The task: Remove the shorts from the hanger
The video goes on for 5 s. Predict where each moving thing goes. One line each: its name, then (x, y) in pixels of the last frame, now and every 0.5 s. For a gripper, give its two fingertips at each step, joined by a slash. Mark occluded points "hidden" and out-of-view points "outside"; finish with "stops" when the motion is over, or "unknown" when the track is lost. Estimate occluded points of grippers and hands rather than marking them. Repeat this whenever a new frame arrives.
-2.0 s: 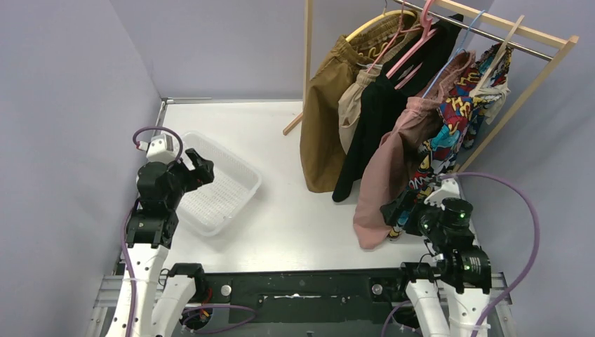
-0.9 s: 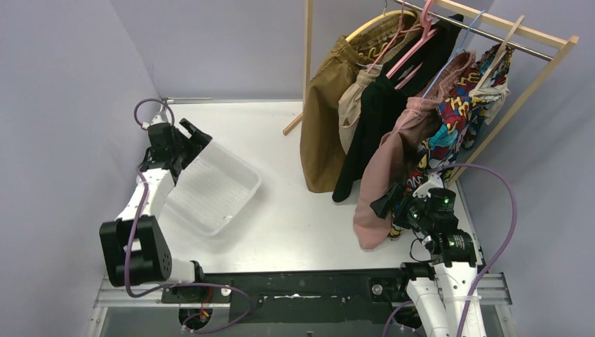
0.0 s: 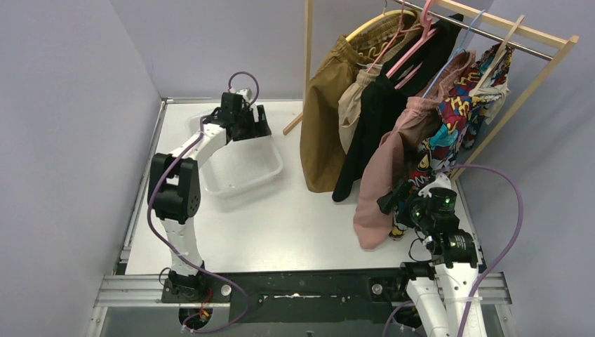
colorful comic-print shorts: (452, 135) (452, 135) (455, 135) (451, 131) (452, 135) (452, 135) (451, 134) (450, 133) (459, 129) (471, 124) (467, 125)
robot's left gripper: (251, 135)/(269, 132) (246, 136)/(266, 135) (252, 141)/(271, 141) (250, 151)/(269, 152) (248, 157)/(267, 157) (248, 159)/(267, 159) (248, 159)/(266, 159) stops
robot's right gripper: (379, 200)/(402, 211) (409, 188)/(431, 207) (436, 182)/(458, 206) (395, 185)/(419, 198) (435, 205)/(458, 229) (427, 204)/(442, 224) (414, 186)/(442, 206) (390, 187)/(421, 194) (393, 183)/(418, 196) (423, 193)/(442, 217) (443, 188)/(462, 216)

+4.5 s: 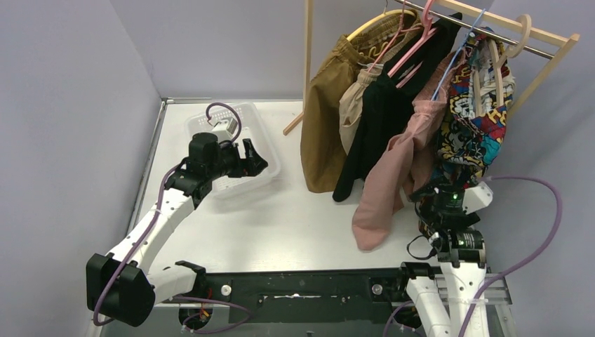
brown shorts: (346, 99) (346, 99) (346, 99) (346, 99) (346, 99) (346, 99) (346, 99) (343, 98) (336, 96) (324, 95) (315, 96)
yellow hanger: (381, 30) (381, 30) (381, 30) (381, 30) (381, 30) (381, 30) (381, 30) (378, 29) (371, 27) (359, 27) (350, 28)
white plastic basket: (233, 152) (233, 152) (233, 152) (233, 152) (233, 152) (233, 152) (233, 152) (233, 152) (233, 152) (229, 153) (222, 156)
wooden clothes rack: (430, 88) (430, 88) (430, 88) (430, 88) (430, 88) (430, 88) (430, 88) (427, 88) (419, 87) (408, 87) (400, 89)
colorful comic-print shorts: (471, 124) (468, 125) (464, 125) (466, 122) (466, 123) (466, 124) (466, 124) (462, 123) (453, 122) (442, 125) (435, 127)
robot's left gripper: (247, 162)/(266, 163) (247, 163)/(265, 163) (247, 164)/(266, 164) (247, 165)/(266, 165) (248, 159)/(267, 160) (265, 99)/(284, 102) (283, 117)/(300, 121) (281, 123)/(295, 127) (274, 123)/(284, 123) (262, 123)/(273, 122) (257, 112)/(273, 111)
robot's right gripper: (420, 193)/(440, 216) (446, 189)/(465, 217) (439, 200)/(452, 219) (400, 184)/(428, 199) (366, 189)/(396, 194) (360, 196)/(388, 201) (366, 190)/(394, 197) (368, 190)/(397, 198) (368, 190)/(397, 198) (386, 191)/(415, 204) (393, 194)/(421, 208)

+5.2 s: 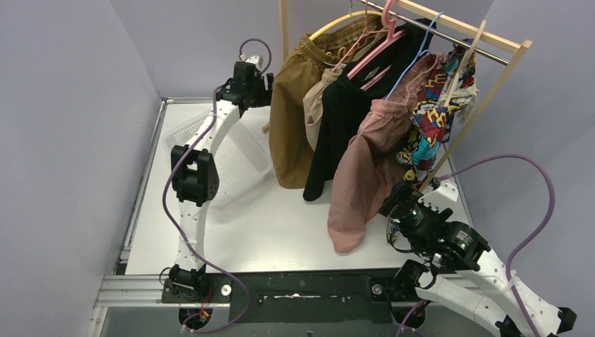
white plastic basket: (219, 156) (209, 159) (198, 162) (192, 164) stops
robot's left gripper: (259, 100)/(276, 99) (264, 139)/(280, 137) (259, 155)/(276, 154) (249, 144)/(267, 143) (256, 133)/(273, 134) (268, 69)/(286, 75) (304, 51)/(310, 55) (312, 56)/(313, 57) (313, 54)/(314, 55) (311, 52)/(312, 53) (304, 55)/(312, 60)
robot's right gripper: (387, 200)/(413, 215) (385, 204)/(409, 221) (381, 202)/(406, 218) (377, 197)/(402, 211) (375, 193)/(401, 205) (369, 194)/(396, 205) stops

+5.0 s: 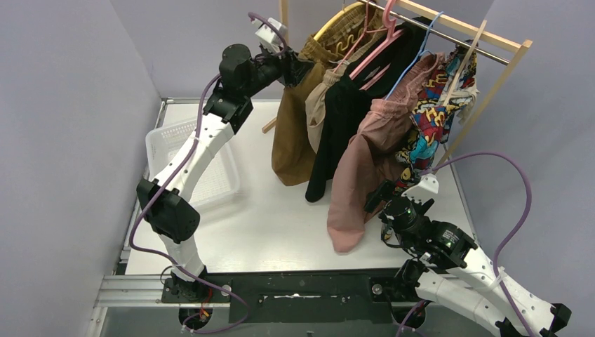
brown shorts: (314, 91) (318, 89) (315, 89) (316, 85) (312, 89) (298, 111) (288, 130) (279, 150) (275, 165) (272, 180) (271, 182)
yellow hanger: (345, 25) (345, 24) (343, 24) (339, 23) (330, 28) (308, 55) (289, 78) (276, 105) (271, 121) (267, 134) (265, 135)
robot's left gripper: (303, 55)/(312, 61) (304, 60)/(317, 70) (309, 74)/(310, 75) (311, 72)/(311, 72) (302, 71)/(303, 71) (281, 108)/(282, 109) (267, 130)/(268, 130) (257, 161)/(258, 162) (252, 182)/(253, 182) (249, 191)/(250, 191) (245, 194)/(246, 194)
robot's right gripper: (369, 195)/(396, 205) (369, 195)/(395, 206) (369, 195)/(396, 206) (370, 196)/(396, 207) (369, 196)/(396, 207) (366, 197)/(391, 205) (331, 209)/(352, 204) (297, 217)/(318, 204) (274, 173)/(299, 163) (246, 143)/(269, 137) (243, 143)/(258, 142)

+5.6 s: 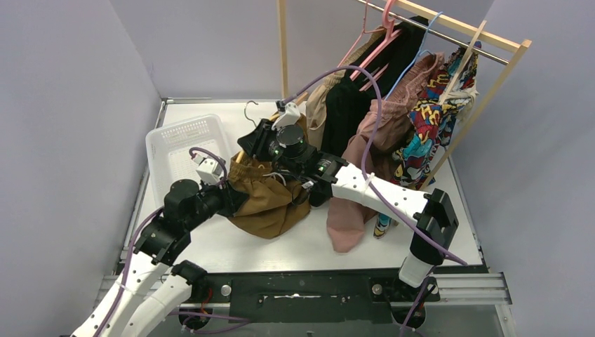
brown shorts: (271, 182) (275, 174) (278, 172) (281, 169) (279, 168) (277, 169) (276, 172) (279, 167) (282, 160) stops
robot's left gripper: (246, 192)/(247, 193) (241, 184)/(250, 187) (248, 181)/(258, 184) (251, 181)/(261, 183) (260, 181)/(261, 181) (252, 185)/(253, 185) (250, 185)/(251, 185) (248, 186)/(251, 186) (258, 175)/(268, 174) (263, 172)/(263, 172) (261, 202)/(261, 202)
robot's right gripper: (242, 142)/(246, 142) (249, 152)/(252, 152) (250, 152)/(252, 152) (254, 153)/(255, 153) (253, 152)/(254, 152) (246, 154)/(247, 154) (244, 156)/(246, 156) (257, 143)/(258, 143) (255, 140)/(257, 140) stops

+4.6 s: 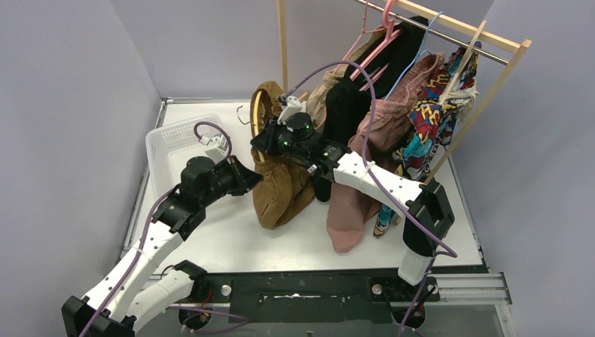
brown shorts: (282, 160) (281, 158) (280, 156) (280, 155) (277, 159) (275, 164) (273, 169) (270, 174) stops
yellow hanger: (258, 125) (260, 134) (263, 143) (265, 152) (260, 152) (256, 153) (254, 157) (256, 170) (247, 170) stops
robot's left gripper: (261, 175)/(261, 175) (264, 210)/(264, 210) (263, 220)/(266, 220) (265, 207)/(277, 209) (272, 195)/(280, 195) (270, 196)/(272, 196) (265, 195)/(266, 195) (261, 197)/(262, 197) (256, 192)/(257, 192) stops
robot's right gripper: (255, 141)/(256, 141) (250, 138)/(251, 138) (252, 139)/(253, 139) (255, 138)/(256, 138) (252, 140)/(253, 140) (248, 140)/(249, 140) (243, 145)/(255, 146) (244, 147)/(258, 147) (255, 141)/(272, 141) (243, 150)/(257, 154) (242, 149)/(257, 155)

